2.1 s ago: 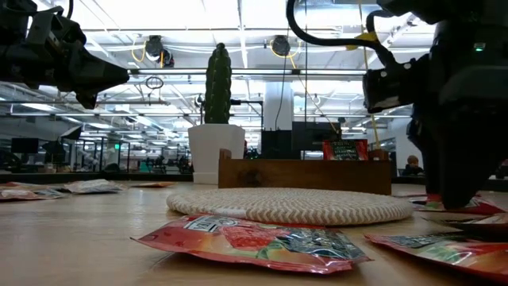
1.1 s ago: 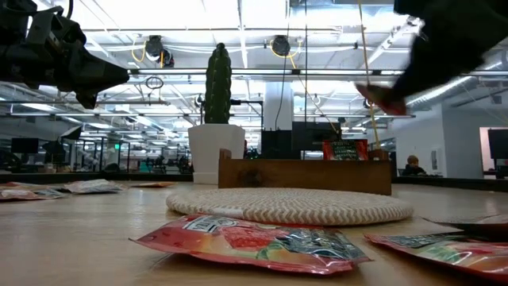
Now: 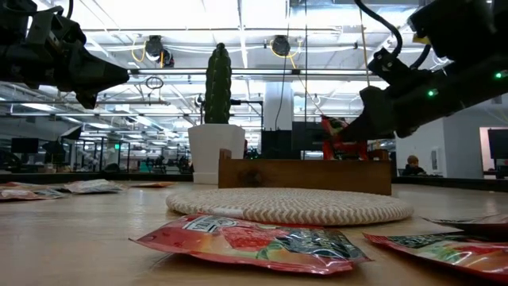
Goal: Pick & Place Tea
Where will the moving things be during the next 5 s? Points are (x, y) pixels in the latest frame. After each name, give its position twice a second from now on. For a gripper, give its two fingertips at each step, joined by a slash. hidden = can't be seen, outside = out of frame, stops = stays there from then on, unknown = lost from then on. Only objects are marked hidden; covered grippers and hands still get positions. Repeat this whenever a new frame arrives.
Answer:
red strawberry tea packet: (337, 136) (309, 162) (290, 180) (280, 188) (274, 188) (277, 188) (279, 188) (277, 185) (281, 165) (310, 121) (332, 138)
round woven mat: (290, 205) (290, 205) (290, 205) (287, 205) (281, 204) (288, 204) (288, 204) (282, 204) stops
robot's right gripper: (335, 142)/(335, 142) (332, 145)/(337, 145) (317, 130)/(319, 132) (290, 166)/(284, 161) (282, 198)/(280, 195) (281, 188)/(281, 188) (280, 174)/(276, 173) (282, 204)/(280, 199) (284, 180)/(283, 179) (330, 121)/(332, 120) (332, 151)/(334, 149)

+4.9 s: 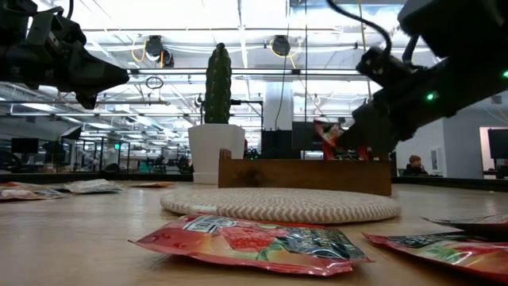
red strawberry tea packet: (332, 137) (332, 142) (332, 147) (331, 150) stops
robot's right gripper: (332, 147)/(334, 146) (332, 155)/(334, 153) (333, 164)/(336, 160) (331, 163)/(335, 158) (329, 154)/(334, 149) (333, 158)/(337, 151) (334, 158)/(337, 152) (332, 159)/(336, 153) (321, 119)/(325, 113) (302, 114)/(299, 116) (307, 134)/(302, 137)

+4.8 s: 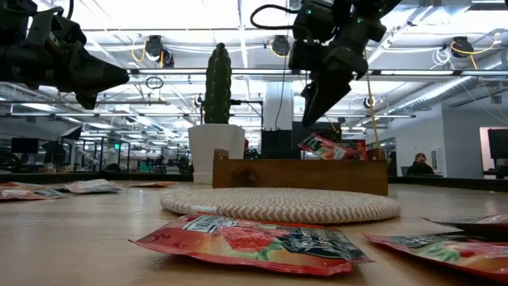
red strawberry tea packet: (328, 149) (329, 152) (329, 153) (333, 136) (340, 144) (342, 150) (343, 150) (344, 151) (348, 149) (350, 150) (349, 153)
robot's right gripper: (304, 127)/(300, 130) (313, 147)/(308, 149) (312, 148)/(310, 149) (316, 117)/(316, 117) (326, 133)/(326, 133) (327, 139)/(327, 139) (332, 141)/(331, 141) (345, 135)/(344, 135) (358, 139)/(358, 138) (349, 133)/(349, 133) (349, 134)/(349, 133)

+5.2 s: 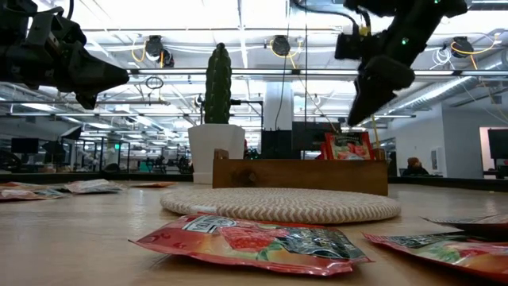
red strawberry tea packet: (348, 155) (348, 155) (343, 158) (343, 158) (348, 159) (360, 158) (361, 159) (360, 160) stops
red strawberry tea packet: (342, 162) (342, 162) (337, 162) (335, 162) (339, 162) (351, 161) (354, 161) stops
dark red tea packet: (478, 226) (478, 226) (478, 226) (478, 226) (478, 226) (478, 226) (478, 226) (478, 226) (478, 226) (478, 226) (486, 216)
wooden box: (300, 174) (300, 174) (297, 174) (295, 174) (300, 174) (314, 175) stops
robot's right gripper: (341, 126)/(340, 125) (341, 142)/(341, 142) (337, 158)/(337, 158) (338, 169)/(338, 169) (359, 201)/(359, 201) (355, 180)/(355, 180) (348, 166)/(348, 166) (326, 145)/(326, 145) (324, 112)/(308, 121) (446, 128)/(365, 149) outside/(387, 216)

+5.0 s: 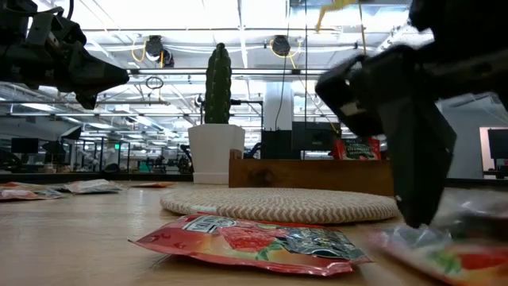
red strawberry tea packet: (456, 256) (464, 248) (471, 239) (477, 224) (393, 108) (371, 104) (368, 133) (364, 152) (360, 155) stops
dark red tea packet: (486, 216) (493, 213) (498, 211) hidden hidden hidden hidden hidden hidden hidden hidden
robot's right gripper: outside/(387, 216) outside/(400, 245) outside/(466, 283) (506, 262)/(503, 261) (358, 86)/(358, 86) (343, 141)/(343, 141) (346, 157)/(346, 157) (347, 163)/(341, 151) (342, 151)/(336, 138) (344, 110)/(343, 109) (351, 166)/(351, 166)

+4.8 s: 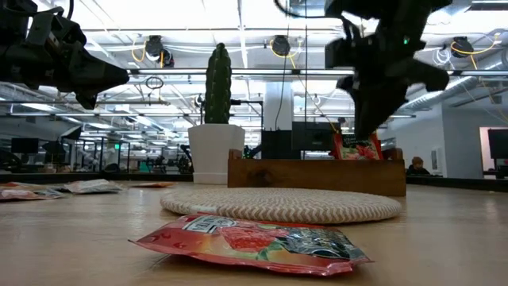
red strawberry tea packet: (357, 162) (356, 162) (358, 162) (364, 162) (367, 162) (367, 162) (367, 162) (365, 162) (364, 162) (348, 161) (345, 161)
red strawberry tea packet: (353, 160) (353, 160) (354, 160) (360, 160) (363, 160) (364, 160) (362, 160) (361, 160) (360, 160) (344, 160) (341, 160)
red strawberry tea packet: (358, 156) (359, 159) (361, 158) (368, 155) (369, 155) (369, 154) (368, 154) (367, 155) (365, 155) (348, 155) (346, 155)
wooden box: (317, 175) (317, 175) (318, 175) (325, 175) (326, 175) (326, 175) (325, 175) (323, 175) (321, 175) (301, 175) (299, 175)
robot's left gripper: (131, 78)/(130, 74) (131, 78)/(130, 74) (131, 78)/(130, 74) (131, 78)/(130, 74) (131, 78)/(130, 74) (131, 78)/(130, 74) (131, 78)/(130, 74) (131, 78)/(130, 74) (131, 78)/(130, 74) (131, 78)/(130, 74) (132, 62)/(131, 58)
robot's right gripper: (351, 148)/(351, 148) (354, 181)/(354, 181) (363, 193)/(363, 193) (361, 180)/(361, 180) (361, 172)/(361, 172) (352, 168)/(352, 168) (347, 158)/(347, 158) (402, 139)/(402, 139) (393, 187)/(393, 187) (375, 175)/(375, 175) (366, 119)/(366, 119)

